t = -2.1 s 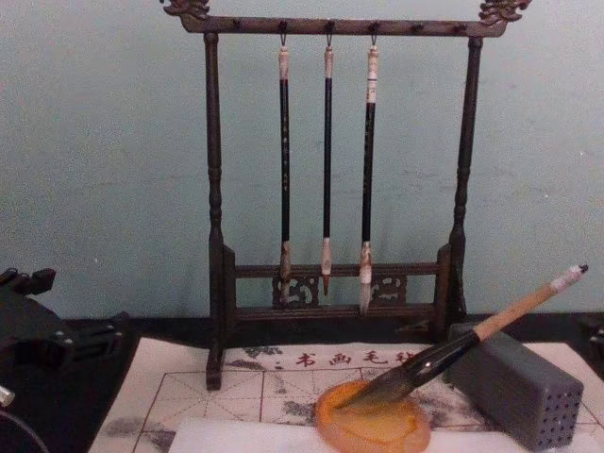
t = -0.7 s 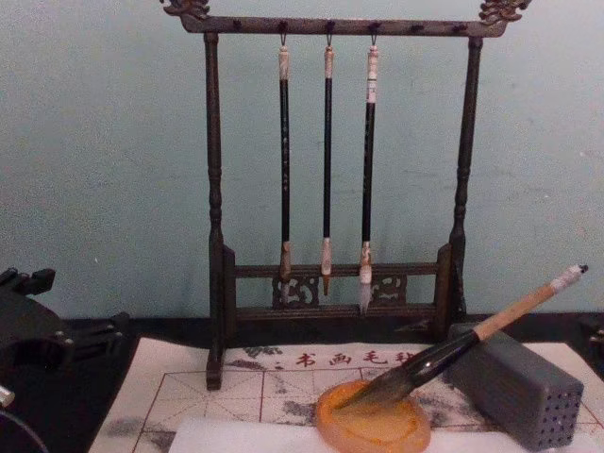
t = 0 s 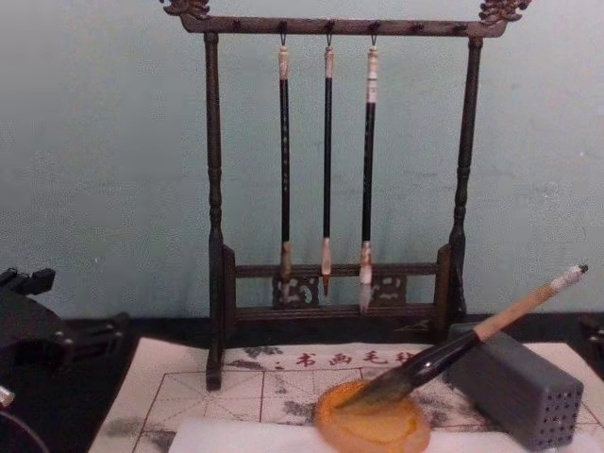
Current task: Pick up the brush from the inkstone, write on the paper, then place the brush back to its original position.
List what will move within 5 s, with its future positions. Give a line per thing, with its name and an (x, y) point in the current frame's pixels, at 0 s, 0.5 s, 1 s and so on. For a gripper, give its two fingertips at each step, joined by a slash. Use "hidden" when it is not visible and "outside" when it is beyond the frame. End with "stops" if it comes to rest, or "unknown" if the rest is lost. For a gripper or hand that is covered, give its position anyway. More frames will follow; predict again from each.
robot's right gripper: (586, 322)/outside (586, 322)/outside (580, 312)/outside (567, 291)/outside (555, 274)/(599, 325) (544, 277)/(585, 336) (543, 278)/(583, 337) (544, 278)/(584, 337) (537, 276)/(576, 337) (523, 269)/(561, 328) (513, 262)/(550, 318)

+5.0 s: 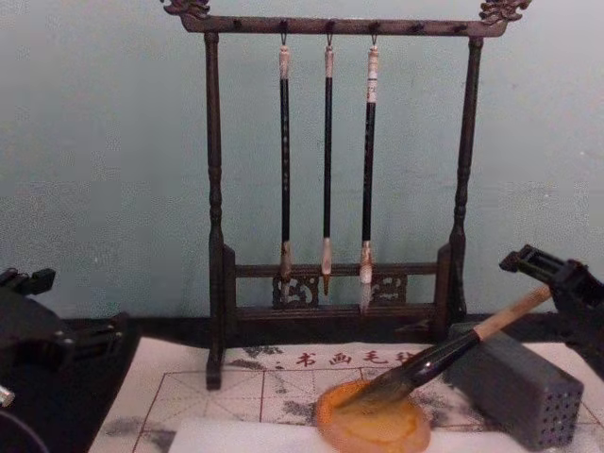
large calligraphy brush with wooden handle: (461, 343) (461, 343) (461, 343) (461, 343) (461, 338) (460, 335) (455, 296) (457, 269) (459, 252) (460, 243) (502, 251)
robot's right gripper: (513, 262)/(550, 318) (502, 260)/(537, 316) (502, 259)/(537, 314) (508, 270)/(529, 303) (518, 282)/(525, 293) (516, 278)/(524, 289) (505, 231)/(513, 241) (489, 191)/(499, 197) (479, 173)/(490, 175) (474, 161)/(486, 163) (507, 153)/(519, 154)

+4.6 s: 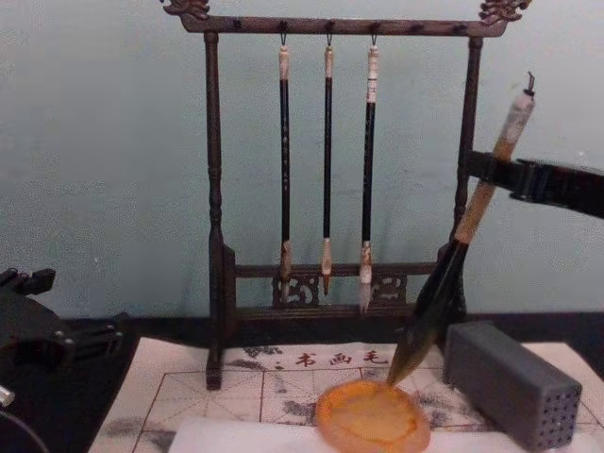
large calligraphy brush with wooden handle: (461, 242) (512, 254) (558, 275) (582, 333) (602, 379) hidden hidden hidden hidden hidden hidden
robot's right gripper: (477, 158)/(489, 159) (517, 154)/(529, 155) (587, 164)/(599, 165) outside outside outside outside outside outside outside outside

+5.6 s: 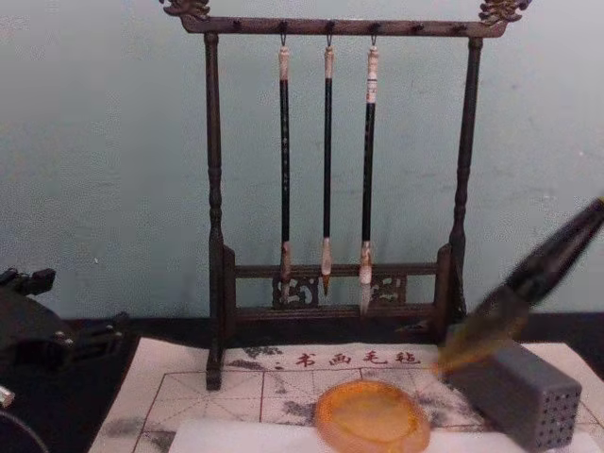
large calligraphy brush with wooden handle: (600, 208) (536, 210) (498, 236) (475, 269) (467, 294) (460, 319) (457, 325) (456, 328) (456, 329) (456, 332) (457, 339)
robot's right gripper: outside (595, 139)/(600, 152) (557, 179)/(562, 191) (532, 215)/(537, 227) (520, 248)/(525, 260) (517, 264)/(523, 276) (513, 270)/(519, 281) (510, 275)/(517, 286) (510, 274)/(517, 285) (505, 267)/(518, 291) (497, 253)/(526, 304)

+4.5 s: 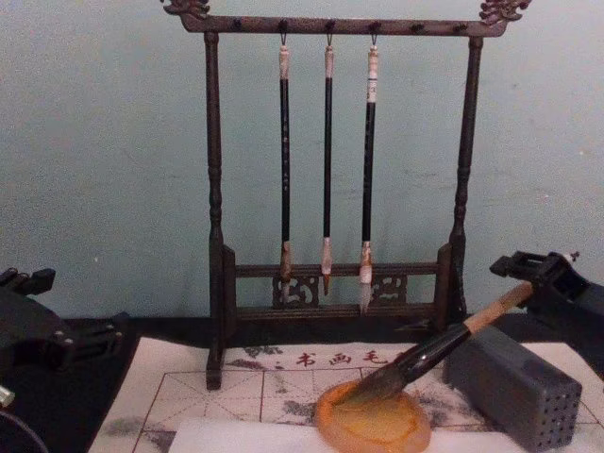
robot's right gripper: (505, 267)/(518, 291) (497, 253)/(526, 304) (496, 250)/(528, 307) (521, 266)/(555, 324) (549, 264)/(590, 324) (503, 320)/(575, 331) (492, 353)/(570, 337) stops

